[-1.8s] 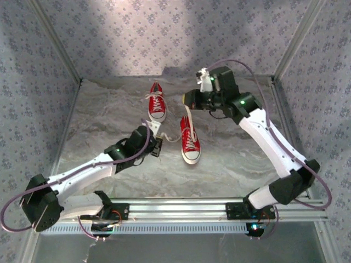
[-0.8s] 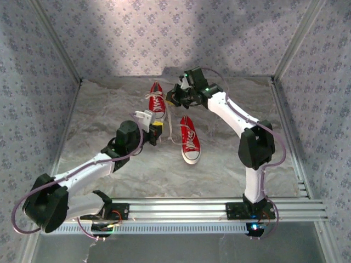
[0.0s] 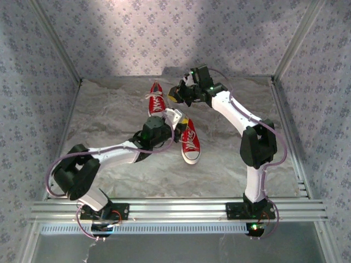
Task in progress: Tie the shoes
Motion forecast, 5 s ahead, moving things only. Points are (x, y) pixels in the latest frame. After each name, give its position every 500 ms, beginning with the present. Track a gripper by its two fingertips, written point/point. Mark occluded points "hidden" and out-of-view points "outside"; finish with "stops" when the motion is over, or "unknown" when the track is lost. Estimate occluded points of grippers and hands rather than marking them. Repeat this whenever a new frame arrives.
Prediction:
robot's left gripper: (187, 121)/(187, 121) (185, 122)/(185, 123) (182, 128)/(183, 129) (178, 128)/(186, 137) (169, 132)/(181, 143) (164, 146)/(173, 152) (168, 148)/(177, 153) (174, 151)/(175, 152) (163, 144)/(163, 144) (174, 147)/(174, 147) (206, 150)/(207, 150)
robot's right gripper: (168, 96)/(168, 96) (168, 98)/(168, 98) (170, 98)/(170, 98) (171, 97)/(171, 97) (171, 97)/(171, 97) (172, 97)/(172, 97) (172, 98)/(172, 98) (173, 98)/(173, 98) (189, 93)/(189, 93) (182, 89)/(182, 89) (160, 92)/(160, 92)

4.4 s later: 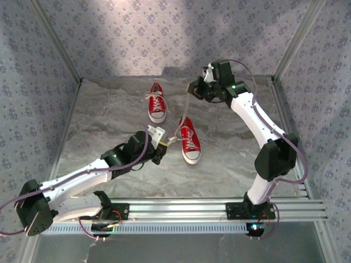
white shoelace: (184, 133) (185, 131) (186, 130) (186, 128) (188, 133) (190, 138) stops
robot's left gripper: (166, 146)/(167, 146) (202, 150)/(202, 151) (222, 145)/(222, 145) (229, 145)/(229, 145) (221, 146)/(232, 157) (163, 129)/(180, 136) (147, 130)/(163, 135) (149, 127)/(165, 134) (154, 128)/(168, 136) (162, 131)/(173, 140) (170, 139)/(170, 139)
robot's right gripper: (187, 91)/(187, 91) (162, 89)/(162, 89) (156, 99)/(156, 99) (150, 102)/(151, 103) (149, 96)/(160, 99) (222, 128)/(235, 134) (220, 138)/(229, 146) (220, 140)/(228, 148) (227, 146)/(227, 146) (226, 146)/(227, 146) (225, 143)/(225, 143)

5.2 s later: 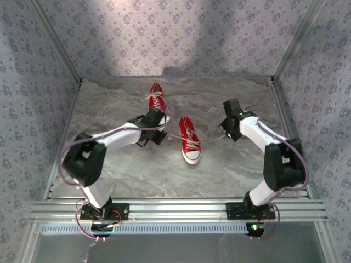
robot's left gripper: (160, 135)/(160, 135) (142, 125)/(143, 125) (124, 131)/(125, 131) (124, 138)/(125, 138) (130, 143)/(130, 143) (132, 149)/(139, 149) (145, 125)/(162, 120) (152, 109)/(168, 102) (152, 108)/(167, 101) (159, 109)/(174, 102) (155, 109)/(170, 104)
robot's right gripper: (228, 132)/(228, 132) (253, 120)/(253, 120) (258, 131)/(258, 131) (257, 137)/(257, 137) (240, 147)/(240, 147) (233, 145)/(245, 152) (217, 154)/(232, 159) (218, 156)/(233, 163) (210, 166)/(224, 168) (210, 165)/(223, 166) (215, 161)/(217, 161)

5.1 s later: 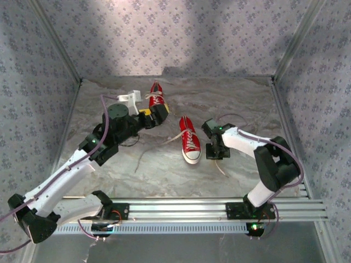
robot's left gripper: (151, 111)/(166, 107) (159, 124)/(174, 133) (185, 127)/(193, 141) (195, 127)/(201, 135) (196, 125)/(197, 126) (191, 117)/(192, 117) (190, 119)/(191, 119) (190, 121)/(190, 121) (190, 121)/(190, 121) (190, 121)/(190, 121) (191, 127)/(191, 127)
robot's right gripper: (215, 158)/(215, 158) (211, 136)/(211, 136) (208, 126)/(208, 126) (207, 125)/(208, 125) (216, 129)/(216, 129) (210, 137)/(224, 137) (164, 159)/(174, 153) (140, 162)/(147, 148) (144, 161)/(148, 149) (149, 163)/(149, 162) (150, 150)/(150, 150)

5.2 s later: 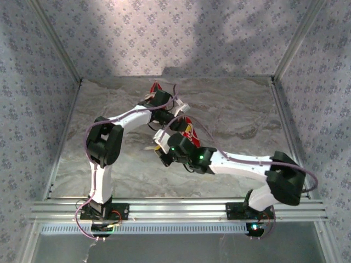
white shoelace: (184, 137) (184, 137) (187, 138) (191, 140) (192, 139) (191, 136) (189, 136) stops
robot's left gripper: (190, 129)/(190, 129) (188, 129)/(188, 129) (187, 130)/(187, 130) (184, 136)/(184, 137) (183, 135)/(183, 136) (182, 135)/(182, 135) (182, 135)/(182, 135) (182, 135)/(182, 135) (184, 127)/(184, 127) stops
robot's right gripper: (157, 148)/(157, 148) (169, 141)/(169, 141) (185, 139)/(185, 139) (198, 134)/(198, 134) (210, 119)/(210, 119) (199, 103)/(199, 103) (175, 109)/(176, 109) (172, 116)/(178, 116) (185, 125)/(196, 120) (184, 132)/(189, 127) (185, 127)/(185, 127)

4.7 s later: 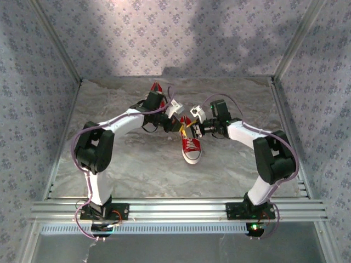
robot's left gripper: (183, 128)/(183, 128) (183, 126)/(184, 127) (165, 124)/(172, 130) (168, 123)/(174, 131) (172, 126)/(176, 133) (172, 133)/(172, 133) (172, 141)/(172, 141) (179, 151)/(179, 151) (191, 154)/(191, 154) (199, 150)/(208, 150) (178, 136)/(181, 135)
robot's right gripper: (183, 131)/(187, 127) (186, 127)/(186, 126) (190, 121)/(190, 121) (191, 121)/(191, 121) (191, 120)/(191, 120) (192, 120)/(192, 120) (193, 118)/(193, 118) (194, 116)/(194, 116) stops

